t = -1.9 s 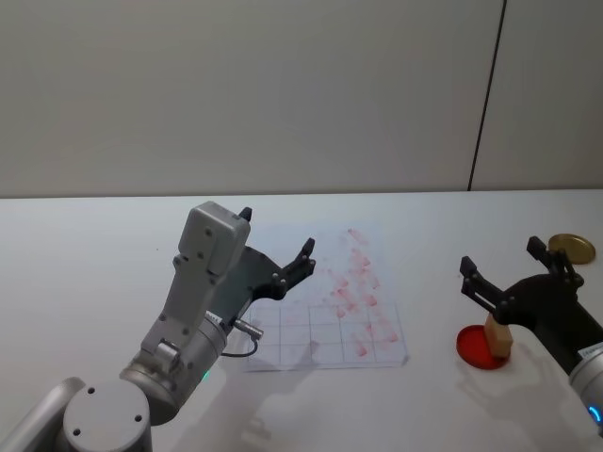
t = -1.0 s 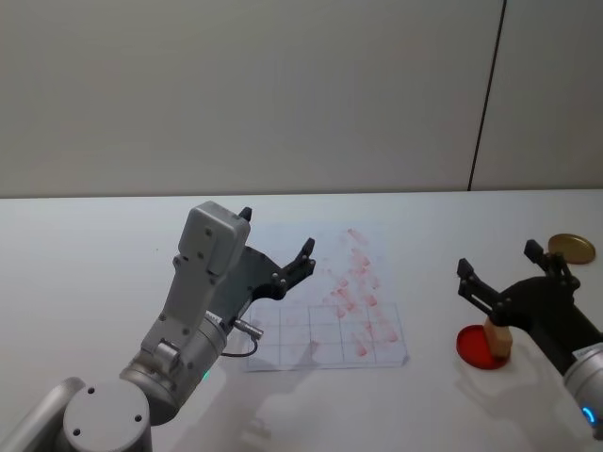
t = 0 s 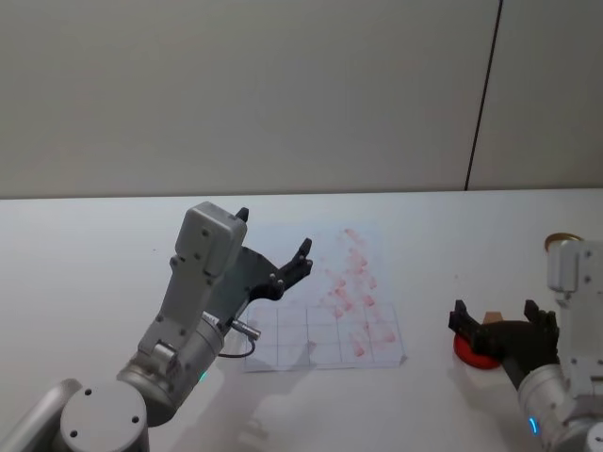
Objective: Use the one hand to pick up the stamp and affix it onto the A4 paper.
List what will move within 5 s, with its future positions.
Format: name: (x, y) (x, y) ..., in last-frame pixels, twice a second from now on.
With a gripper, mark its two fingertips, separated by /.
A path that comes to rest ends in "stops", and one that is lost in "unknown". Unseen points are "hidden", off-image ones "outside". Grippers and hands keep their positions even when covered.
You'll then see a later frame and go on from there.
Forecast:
wooden stamp: (497, 336) (498, 336) (498, 336) (497, 336) (491, 338) (485, 339) (481, 341) (481, 346) (481, 343) (467, 302) (443, 282)
robot's right gripper: (459, 308)/(524, 306) (467, 316)/(522, 317) (483, 323)/(508, 323) (488, 325)/(502, 326) (482, 319)/(496, 319) (473, 322)/(487, 322) (470, 333)/(484, 333) (472, 341)/(486, 341) (474, 340)/(488, 340) (467, 290)/(482, 289) (431, 272)/(445, 270)

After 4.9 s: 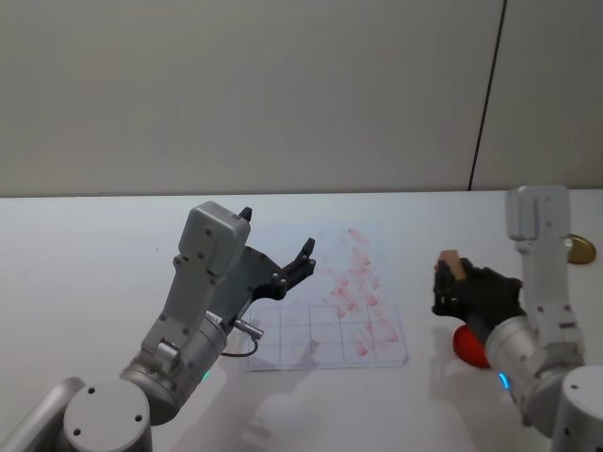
wooden stamp: (451, 277) (408, 304) (371, 327) (361, 333) (360, 336) (359, 335) (365, 331) (395, 307) (439, 271) (470, 282) (485, 321)
robot's right gripper: (440, 269)/(455, 267) (391, 298)/(405, 296) (358, 322)/(371, 320) (350, 333)/(362, 330) (351, 341)/(363, 339) (351, 345)/(364, 341) (356, 341)/(369, 336) (370, 290)/(383, 287) (419, 251)/(433, 250) (457, 279)/(471, 278) (474, 320)/(488, 320)

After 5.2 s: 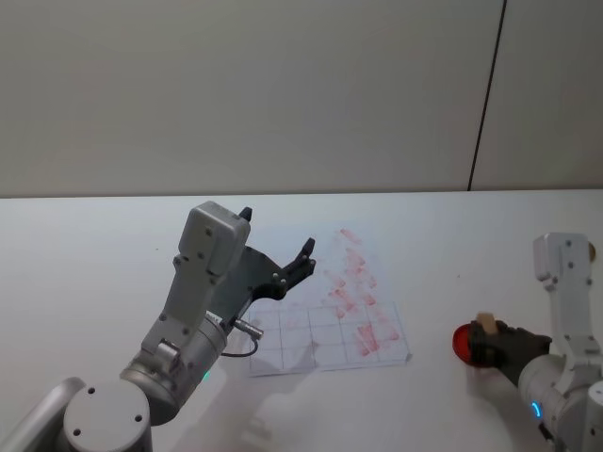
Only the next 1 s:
robot's right gripper: (472, 328)/(489, 327) (452, 316)/(498, 314) (445, 285)/(508, 277)

